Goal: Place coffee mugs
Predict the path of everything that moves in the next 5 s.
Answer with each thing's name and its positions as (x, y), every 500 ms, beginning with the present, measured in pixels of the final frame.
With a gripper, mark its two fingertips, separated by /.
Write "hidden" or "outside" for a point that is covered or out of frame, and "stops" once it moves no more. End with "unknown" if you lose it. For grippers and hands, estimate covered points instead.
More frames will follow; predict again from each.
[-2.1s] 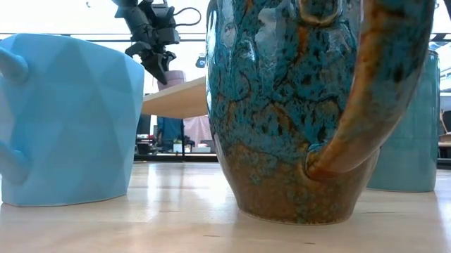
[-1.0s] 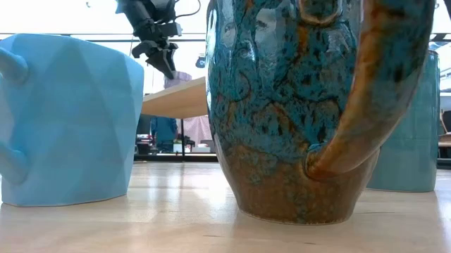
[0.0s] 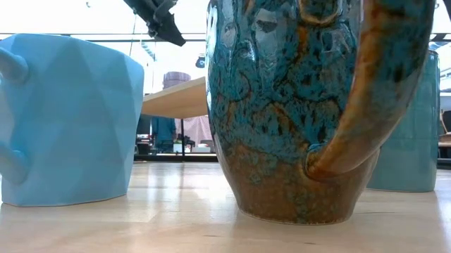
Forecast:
robot's left gripper: (183, 45)/(186, 43) (190, 40)/(191, 38) (187, 43)/(189, 40) (186, 44)/(188, 41) (184, 46)/(186, 44) (184, 47)/(185, 44) (181, 49)/(182, 46) (180, 49)/(182, 47) (182, 49)/(183, 46) (185, 45)/(187, 42) (192, 38)/(193, 34)
robot's right gripper: (253, 43)/(256, 47) (269, 83)/(271, 86) (277, 111)/(277, 113) (274, 112)/(275, 114) (272, 127)/(272, 129) (272, 131)/(272, 132) (273, 132)/(272, 133) (272, 122)/(272, 122) (269, 93)/(269, 94) (255, 45)/(255, 48) (250, 45)/(249, 48)

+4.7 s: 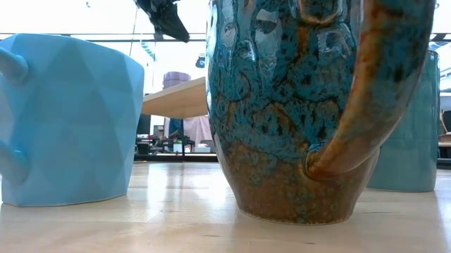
navy and white floral mug: hidden hidden hidden hidden hidden hidden hidden (218, 69) (214, 67) (208, 63) (201, 64)
robot's left gripper: (189, 41)/(190, 38) (194, 35)/(194, 31) (200, 26)/(201, 21) (201, 26)/(202, 21) (215, 32)/(215, 26) (221, 46)/(220, 44) (221, 56)/(219, 56) (218, 58)/(217, 58) (219, 49)/(219, 49) (208, 46)/(208, 45) (204, 48)/(204, 48)
robot's right gripper: (254, 35)/(253, 38) (248, 55)/(247, 57) (245, 61)/(244, 64) (245, 62)/(242, 66) (248, 54)/(246, 59) (264, 51)/(263, 56) (274, 33)/(274, 39) (276, 24)/(276, 31) stops

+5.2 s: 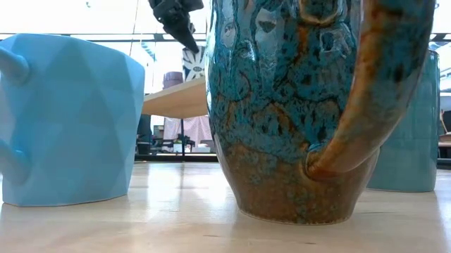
navy and white floral mug: (199, 65) (199, 67) (200, 70) (201, 74) (201, 78) stops
robot's left gripper: (198, 54)/(197, 53) (200, 54)/(200, 53) (203, 59)/(203, 58) (204, 64)/(204, 64) (203, 68)/(203, 67) (202, 69)/(202, 68) (201, 60)/(201, 59) (194, 15)/(195, 10) (180, 29)/(181, 20) (192, 19)/(195, 9) (136, 10)/outside
robot's right gripper: (276, 24)/(276, 31) (275, 24)/(275, 30) (272, 21)/(273, 28) (271, 20)/(271, 26) (269, 18)/(269, 25) (269, 18)/(269, 25) (269, 18)/(269, 24) (269, 18)/(269, 25) (285, 3)/(283, 12) outside outside/(310, 1)

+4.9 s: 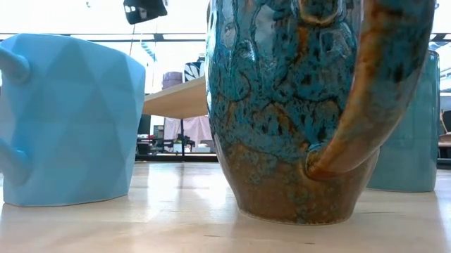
yellow mug: hidden hidden hidden hidden hidden hidden hidden hidden (25, 69) (57, 61) (112, 47)
robot's left gripper: (161, 14)/outside (82, 7)/outside outside outside outside outside outside outside outside (81, 33)/(81, 32) (121, 38)/(121, 37)
robot's right gripper: outside (300, 1)/(305, 14) outside/(311, 12) outside/(307, 1) outside outside outside outside outside outside outside/(295, 1)

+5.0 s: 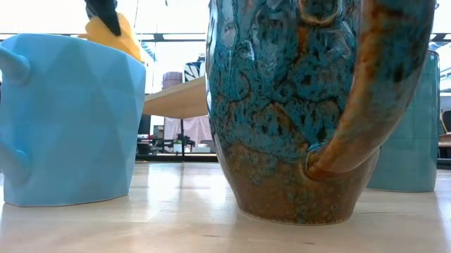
yellow mug: (112, 47) (137, 63) (142, 74) (140, 80) (139, 83) stops
robot's left gripper: (121, 38)/(121, 37) (145, 58)/(145, 57) (147, 72)/(147, 71) (144, 79)/(144, 78) (143, 79)/(143, 78) (142, 78)/(144, 76) (163, 40)/(165, 35) (158, 12)/outside (141, 12)/outside (133, 33)/(154, 16) (128, 59)/(149, 50)
robot's right gripper: outside/(295, 1) outside/(286, 2) outside/(286, 2) outside/(286, 1) outside/(286, 1) outside/(286, 1) outside/(285, 0) outside/(287, 1) outside outside outside/(297, 0)

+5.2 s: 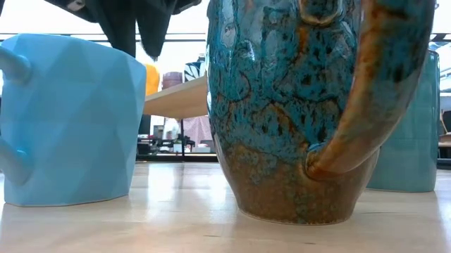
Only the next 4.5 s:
light blue faceted mug: (69, 119) (69, 119) (93, 68) (126, 40) (146, 59) (152, 69) (155, 74) stops
robot's left gripper: (129, 68)/(150, 60) (129, 107)/(143, 103) (113, 65)/(115, 64) (141, 20)/(142, 19) (159, 49)/(160, 48) (164, 66)/(165, 65) (168, 69)/(169, 69) (168, 70)/(170, 69) (164, 69)/(169, 67) (184, 32)/(189, 29)

